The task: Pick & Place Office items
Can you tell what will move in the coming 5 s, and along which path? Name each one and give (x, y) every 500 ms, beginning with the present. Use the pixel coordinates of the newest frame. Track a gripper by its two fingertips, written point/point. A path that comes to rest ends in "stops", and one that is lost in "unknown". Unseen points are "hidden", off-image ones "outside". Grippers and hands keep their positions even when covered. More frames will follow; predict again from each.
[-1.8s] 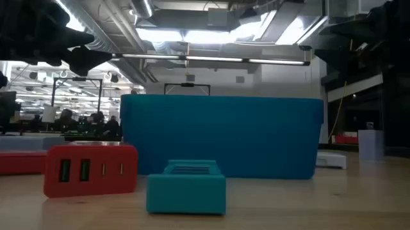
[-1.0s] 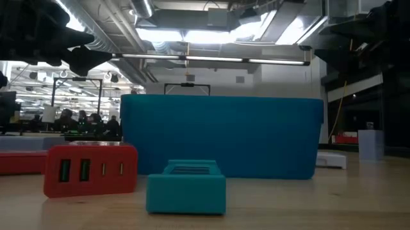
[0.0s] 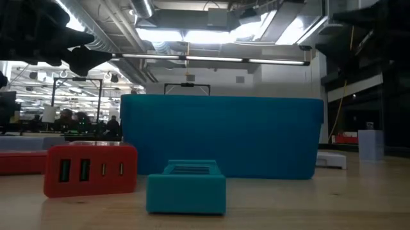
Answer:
robot's left gripper: (112, 58)/(94, 41) (107, 7)/outside outside outside outside outside outside (99, 40)/(117, 32) (112, 99)/(138, 92) (127, 125)/(152, 117) (113, 135)/(140, 133)
robot's right gripper: (334, 15)/(316, 45) outside outside outside outside outside outside outside outside outside outside

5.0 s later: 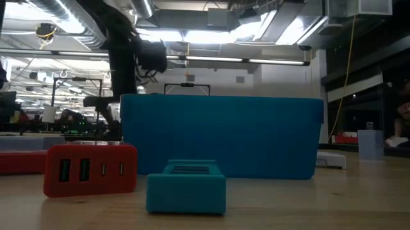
small purple and white charger: hidden hidden hidden hidden (188, 58) (198, 66) hidden hidden hidden hidden hidden
robot's left gripper: (113, 135)/(140, 133) (117, 146)/(140, 144) (126, 144)/(136, 143) (171, 79)/(179, 69) (201, 70)/(206, 57) (201, 73)/(208, 49) (101, 20)/outside (4, 88)/outside (40, 97)/outside (40, 125)/outside (45, 141)/(8, 140)

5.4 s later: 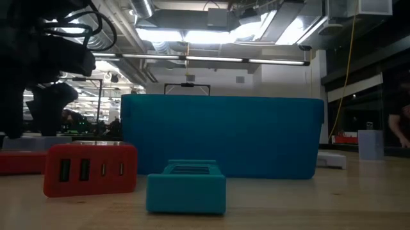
grey and blue box: (37, 148) (38, 148) (100, 119) (163, 90) hidden hidden hidden hidden hidden hidden hidden
robot's left gripper: (50, 141)/(16, 138) (49, 157)/(20, 161) (111, 104)/(101, 92) (182, 89)/(180, 72) (198, 101)/(199, 83) (150, 69)/(140, 31) outside outside outside outside outside

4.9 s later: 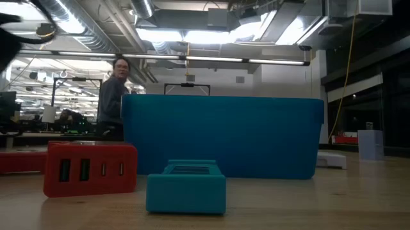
light grey box: hidden (50, 108) (165, 91) (190, 87) hidden hidden hidden hidden hidden hidden hidden
red USB charging hub: (91, 169) (91, 169) (91, 169) (91, 169) (91, 169) (91, 169) (96, 169) (108, 165) (63, 149) stops
robot's left gripper: outside (99, 112)/(105, 102) (177, 103)/(175, 91) (194, 88)/(194, 74) (194, 89)/(195, 74) (79, 39)/outside (51, 89)/(110, 56) (87, 146)/(159, 120) (25, 133)/(96, 118) (29, 130)/(94, 120) (29, 135)/(87, 132)

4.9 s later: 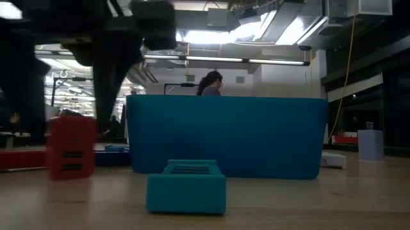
red USB charging hub: (71, 148) (33, 148) (90, 55) (186, 59) (194, 80) hidden hidden hidden hidden hidden hidden
robot's left gripper: (38, 135)/(97, 131) (19, 134)/(56, 133) (79, 46)/(101, 36) (180, 60)/(192, 52) (186, 82)/(193, 76) (183, 93)/(193, 85) (179, 67)/(193, 60) (137, 65)/(149, 59) (133, 87)/(146, 88) (133, 113)/(146, 115) (128, 129)/(142, 129)

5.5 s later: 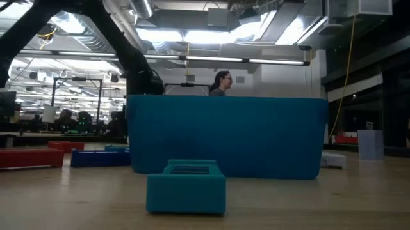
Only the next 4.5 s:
pale green plug adapter: hidden hidden (134, 79) (161, 67) (192, 76) (204, 88) hidden hidden hidden hidden
robot's left gripper: (128, 140)/(142, 141) (132, 142)/(137, 142) (136, 110)/(140, 107) (149, 62)/(152, 52) (200, 86)/(203, 80) (204, 98)/(206, 92) (204, 98)/(209, 89) (167, 51)/(174, 43) (140, 28)/(148, 19) (141, 30)/(149, 22)
robot's right gripper: outside outside outside outside outside outside outside outside (294, 44)/(319, 60) (265, 99)/(288, 106)

